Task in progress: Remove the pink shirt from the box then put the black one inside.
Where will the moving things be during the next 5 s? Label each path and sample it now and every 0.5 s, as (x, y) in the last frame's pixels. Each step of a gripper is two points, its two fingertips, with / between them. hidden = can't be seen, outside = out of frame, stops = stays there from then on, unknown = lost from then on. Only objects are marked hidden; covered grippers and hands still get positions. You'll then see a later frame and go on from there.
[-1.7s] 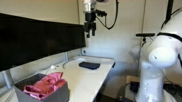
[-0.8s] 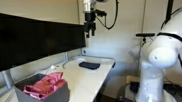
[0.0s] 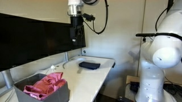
pink shirt: (46, 86) (46, 86) (46, 86) (46, 86) (46, 87) (47, 88) (48, 89) (50, 90) (50, 89) (49, 87) (45, 82)
gray fabric box: (42, 92) (42, 92) (42, 92) (42, 92) (42, 92) (42, 92) (44, 92) (46, 92) stops
gripper: (80, 42)/(75, 45) (64, 51)/(57, 56) (51, 63)/(41, 71) (43, 68)/(36, 78) (44, 77)/(38, 89) (46, 85)/(40, 98) (53, 91)/outside (54, 95)/outside (53, 94)/(53, 95) (51, 82)/(50, 83) (47, 72)/(46, 72)

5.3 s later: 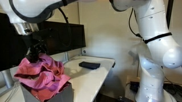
pink shirt: (42, 77) (43, 60) (52, 42) (57, 40) (63, 55) (69, 71) (71, 76) stops
gripper: (43, 62)/(42, 62) (42, 42)/(41, 42) (50, 26)/(49, 26) (55, 24)/(55, 24) (59, 23)/(56, 24) (61, 20)/(52, 22) (56, 27)/(45, 29) (57, 46)/(47, 48) (57, 62)/(51, 67) (54, 69)/(48, 78) (51, 78)/(44, 90)

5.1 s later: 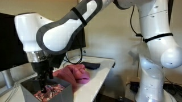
floral patterned garment: (49, 94) (50, 95) (51, 95) (51, 94) (49, 89) (43, 77) (39, 59) (40, 39) (42, 23) (51, 17) (66, 51)
gripper: (51, 79)/(45, 92) (57, 87)/(51, 101) (64, 93)/outside (62, 93)/(61, 99) (54, 80)/(53, 81) (46, 62)/(45, 63) (36, 33)/(34, 34) (36, 12)/(35, 13) outside outside outside

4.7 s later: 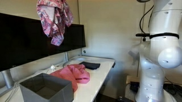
floral patterned garment: (54, 15) (71, 68) (72, 72) stops
gripper: outside outside outside outside (68, 17)/(58, 18) (68, 21)/(59, 22) (76, 36)/(67, 39) (85, 40)/(78, 42) (92, 41)/(88, 42) (93, 41)/(89, 42) (94, 41)/(90, 42)

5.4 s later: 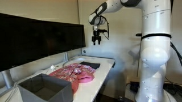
gripper: (99, 45)/(95, 45) (99, 53)/(95, 54) (99, 56)/(95, 57) (97, 59)/(92, 59) (96, 61)/(91, 61) (95, 62)/(91, 62) (94, 65)/(90, 65) (93, 63)/(90, 64) (92, 64)/(89, 64) (92, 64)/(88, 64) (94, 63)/(90, 63)

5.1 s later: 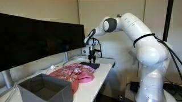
floral patterned garment: (72, 72) (72, 72) (72, 72) (72, 72) (72, 72) (72, 72) (71, 72) (69, 72) stops
folded black shirt: (90, 65) (90, 65) (90, 65) (89, 66) (88, 66) (89, 67) (87, 66) (83, 64) (79, 63) (75, 61) (71, 58)
gripper: (94, 63)/(91, 63) (96, 63)/(92, 64) (93, 64)/(90, 64) (90, 65)/(87, 65) (89, 66)/(87, 66) (89, 66)/(89, 66) (89, 65)/(89, 65) (83, 62)/(83, 62) (80, 59)/(79, 59) (75, 57)/(75, 57) (71, 53)/(70, 53)

